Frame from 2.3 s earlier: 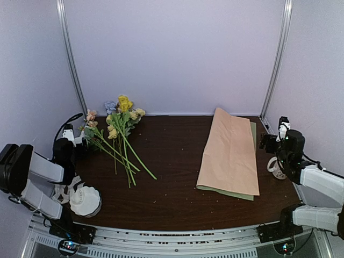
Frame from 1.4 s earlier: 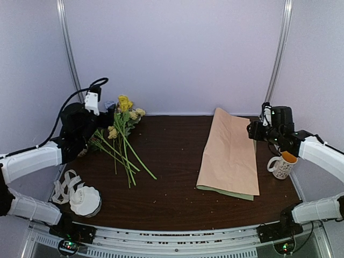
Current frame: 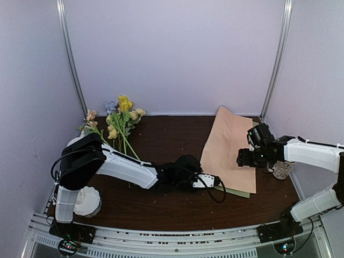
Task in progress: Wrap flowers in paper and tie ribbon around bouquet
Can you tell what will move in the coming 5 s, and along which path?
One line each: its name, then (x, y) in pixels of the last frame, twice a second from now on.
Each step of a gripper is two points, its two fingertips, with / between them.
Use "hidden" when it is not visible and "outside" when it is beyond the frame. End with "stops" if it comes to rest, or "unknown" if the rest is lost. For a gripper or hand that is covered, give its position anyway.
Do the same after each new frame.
green and peach wrapping paper: (228, 155) (227, 154) (219, 153) (206, 154) (203, 156) (201, 166) (200, 181) (196, 173) (188, 167) (178, 153) (172, 137)
robot's left gripper: (202, 171)/(201, 180) (201, 173)/(201, 173) (192, 151)/(192, 151) (169, 145)/(169, 145) (168, 148)/(168, 148) (167, 153)/(170, 158) (174, 141)/(179, 163) (172, 151)/(172, 151) (160, 146)/(160, 146) (150, 141)/(151, 141) (115, 126)/(115, 127)
robot's right gripper: (237, 160)/(251, 162) (238, 160)/(253, 161) (240, 152)/(255, 151) (219, 171)/(229, 149) (216, 170)/(224, 147) (216, 141)/(216, 141) (211, 139)/(211, 139) (210, 134)/(211, 115) (221, 140)/(224, 123) (219, 131)/(219, 131) (214, 142)/(214, 142)

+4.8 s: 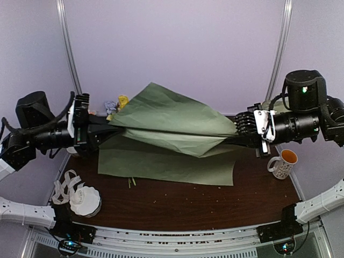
green and peach wrapping paper: (172, 140) (172, 132) (183, 148) (194, 153) (204, 158) (202, 156) (209, 153) (207, 157) (203, 158) (199, 159) (196, 161)
robot's left gripper: (123, 125)/(123, 126) (118, 97)/(118, 97) (154, 91)/(155, 91) (144, 106)/(156, 114) (134, 138)/(147, 145) (142, 141)/(154, 147) (135, 148)/(147, 156) (137, 145)/(149, 153) (146, 149)/(156, 159) (139, 155)/(149, 165) (122, 130)/(128, 131)
robot's right gripper: (218, 140)/(218, 140) (210, 108)/(210, 107) (216, 100)/(216, 100) (222, 118)/(222, 118) (219, 121)/(219, 121) (213, 120)/(215, 121) (237, 110)/(249, 111) (222, 133)/(234, 130) (206, 161)/(216, 158) (196, 162)/(207, 159) (202, 136)/(213, 135)

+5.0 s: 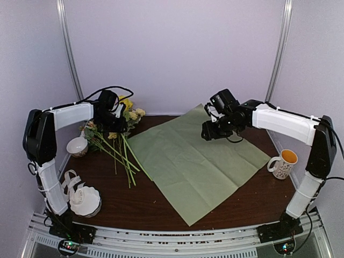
blue flower stem: (125, 137) (125, 137) (125, 137) (124, 137) (124, 137) (123, 137) (119, 131) (122, 102) (128, 73) (135, 83) (179, 101)
robot's left gripper: (122, 130)/(128, 131) (125, 139)/(130, 138) (122, 142)/(128, 141) (121, 139)/(125, 138) (120, 134)/(124, 134) (121, 135)/(122, 135) (117, 127)/(117, 127) (116, 99)/(116, 99) (128, 78)/(128, 78) (138, 85)/(138, 85) (126, 106)/(137, 104)
robot's right gripper: (202, 136)/(213, 135) (201, 145)/(212, 143) (201, 146)/(212, 145) (202, 147)/(213, 145) (202, 148)/(214, 146) (203, 151)/(214, 148) (205, 151)/(216, 148) (192, 139)/(203, 134) (142, 115)/(155, 107) (138, 112)/(141, 111) (184, 110)/(184, 110)

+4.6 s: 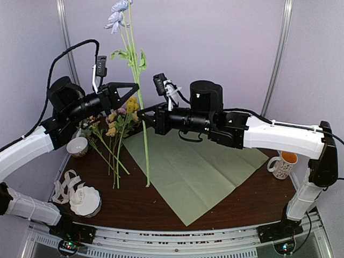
blue flower stem: (138, 86) (195, 106) (195, 119) (196, 131) (196, 144) stops
bright yellow flower stem: (123, 136) (123, 136) (122, 136) (122, 136) (122, 137) (121, 120) (133, 89) (147, 74) (174, 88) (192, 126) (199, 143)
robot's left gripper: (138, 86)/(138, 86) (121, 116)/(133, 114) (113, 137)/(119, 135) (118, 141)/(122, 140) (120, 147)/(121, 147) (116, 129)/(117, 129) (132, 102)/(133, 102) (152, 92)/(152, 93) (140, 92)/(154, 92) (127, 131)/(143, 132) (114, 144)/(128, 144)
robot's right gripper: (140, 112)/(140, 112) (191, 116)/(192, 117) (195, 141)/(201, 143) (201, 134)/(208, 135) (202, 141)/(209, 141) (201, 138)/(208, 138) (175, 134)/(183, 131) (142, 113)/(148, 109) (167, 117)/(167, 117) (197, 149)/(198, 150) (202, 152)/(207, 153)

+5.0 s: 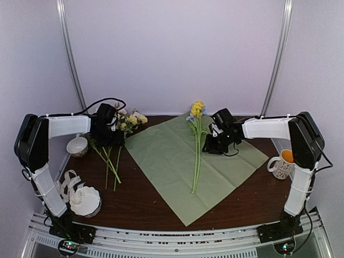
pale yellow rose spray: (118, 139) (118, 138) (115, 127) (113, 103) (134, 92) (155, 81) (173, 77) (181, 109) (188, 139) stops
robot's left gripper: (112, 143)/(124, 143) (107, 149)/(113, 149) (111, 149)/(111, 149) (111, 114)/(112, 114) (136, 84)/(136, 84) (143, 86)/(143, 86) (134, 99)/(147, 97) (124, 132)/(136, 130) (117, 144)/(128, 142) (119, 149)/(123, 149) (115, 144)/(115, 144)
robot's right gripper: (203, 151)/(208, 152) (202, 148)/(207, 149) (202, 149)/(208, 150) (197, 142)/(203, 142) (145, 110)/(152, 107) (138, 112)/(138, 112) (182, 117)/(183, 117) (193, 150)/(198, 151) (197, 139)/(205, 140) (199, 147)/(206, 148) (199, 146)/(207, 147)

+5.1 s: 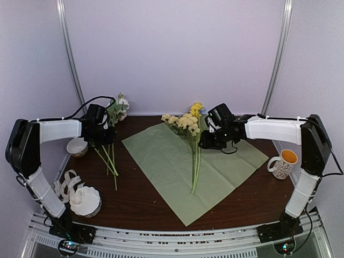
white rose stem: (115, 133) (138, 99) (161, 78) (181, 93) (192, 124) (196, 143) (197, 149) stops
pink rose stem: (113, 134) (113, 134) (113, 134) (113, 134) (113, 134) (113, 134) (113, 134) (113, 134) (115, 120) (129, 76) (158, 71)
robot's left gripper: (114, 139)/(114, 139) (133, 104)/(133, 104) (155, 114)/(156, 114) (157, 113)/(163, 122) (145, 117)/(156, 120) (128, 128)/(139, 127) (106, 141)/(117, 138) (110, 147)/(113, 146) (111, 137)/(111, 137) (131, 104)/(131, 104) (154, 110)/(154, 111)
robot's right gripper: (199, 145)/(207, 145) (178, 116)/(184, 115) (154, 91)/(160, 90) (167, 97)/(168, 97) (191, 128)/(192, 129) (194, 127)/(202, 128) (198, 134)/(207, 133) (198, 144)/(207, 142) (197, 139)/(206, 138) (173, 117)/(180, 115) (154, 92)/(162, 91)

